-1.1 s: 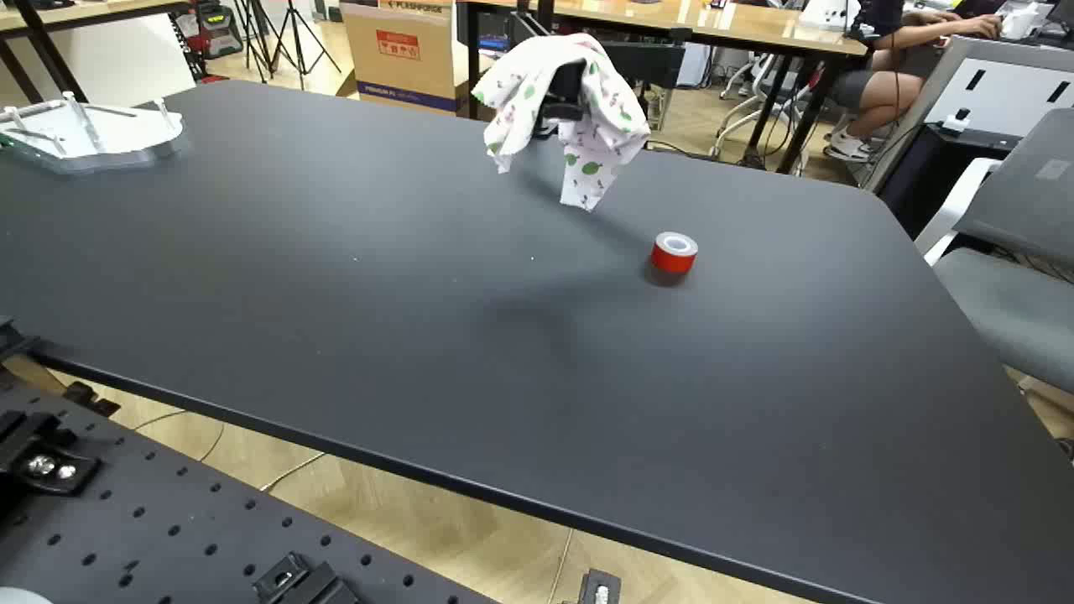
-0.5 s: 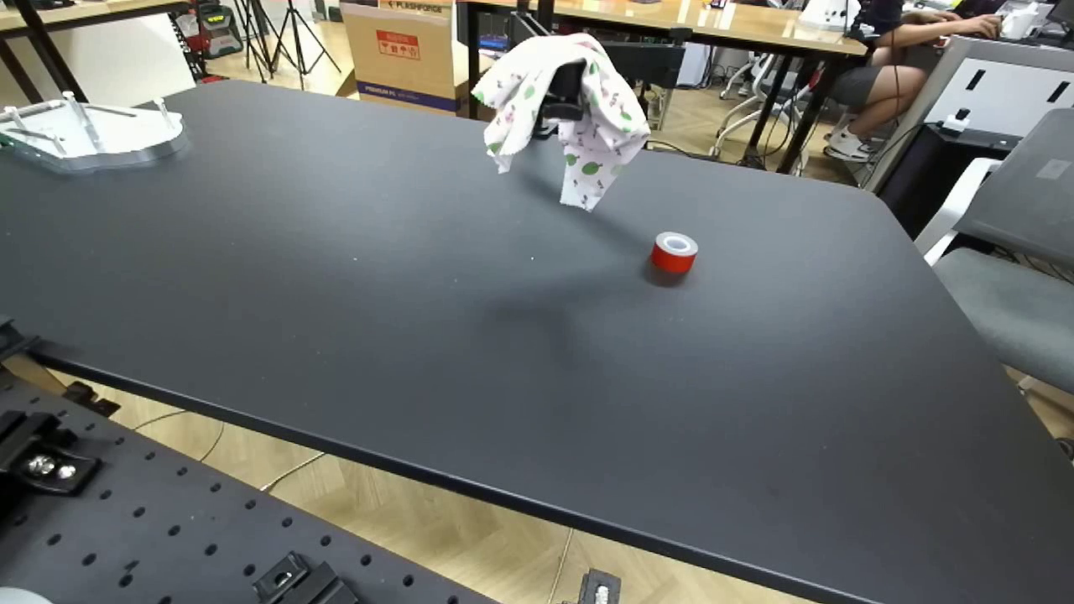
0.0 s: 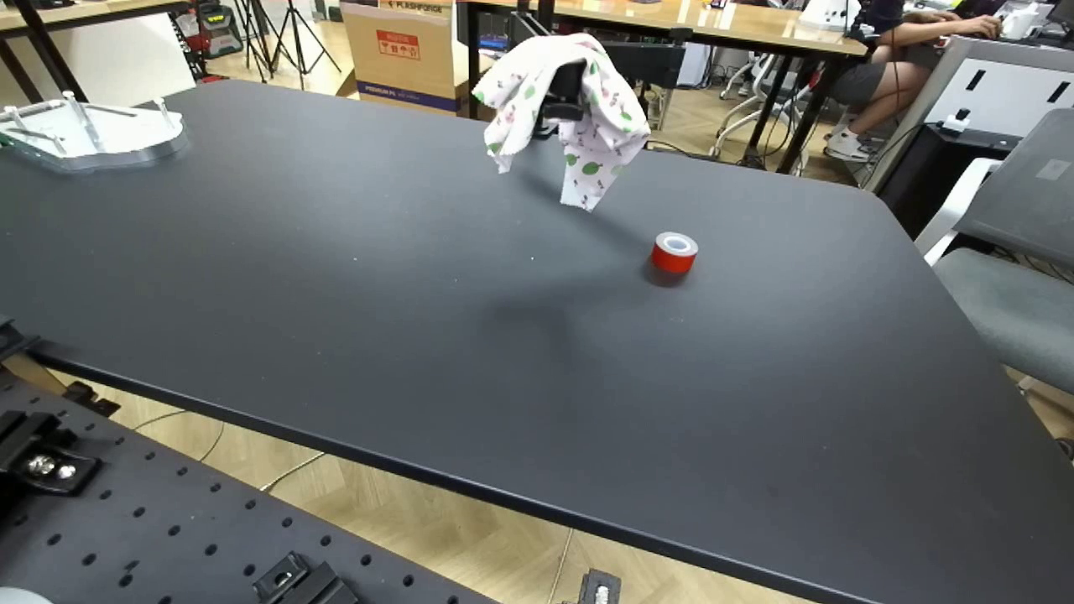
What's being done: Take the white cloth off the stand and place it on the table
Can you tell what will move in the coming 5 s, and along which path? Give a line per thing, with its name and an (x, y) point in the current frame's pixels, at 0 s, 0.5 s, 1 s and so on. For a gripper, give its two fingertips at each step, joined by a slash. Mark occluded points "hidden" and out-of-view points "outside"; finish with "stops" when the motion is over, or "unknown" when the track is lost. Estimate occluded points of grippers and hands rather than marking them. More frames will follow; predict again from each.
black robot gripper: outside outside outside outside outside outside outside (522, 10)/(602, 10) (522, 50)/(586, 50) (557, 48)/(570, 48) (552, 42)/(560, 42)

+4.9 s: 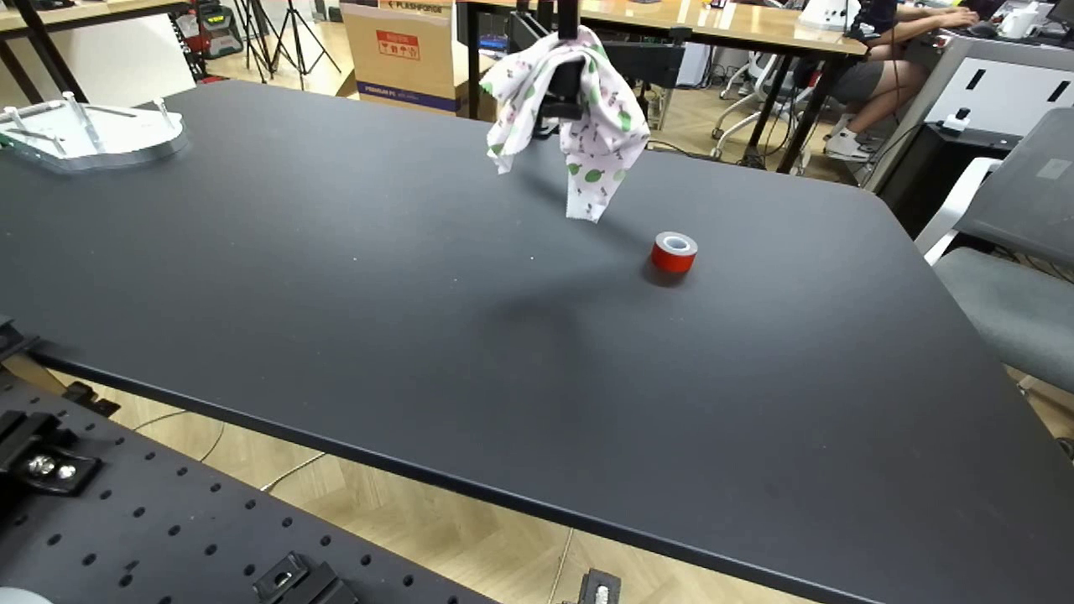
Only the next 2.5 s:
white patterned cloth: (569, 111) (498, 140) (427, 170) (370, 201) (359, 229) (339, 252)
black robot gripper: (564, 40)/(572, 40) (473, 50)/(482, 50) (383, 60)/(391, 60) (310, 89)/(320, 87) (304, 108)/(339, 105) (295, 106)/(368, 102)

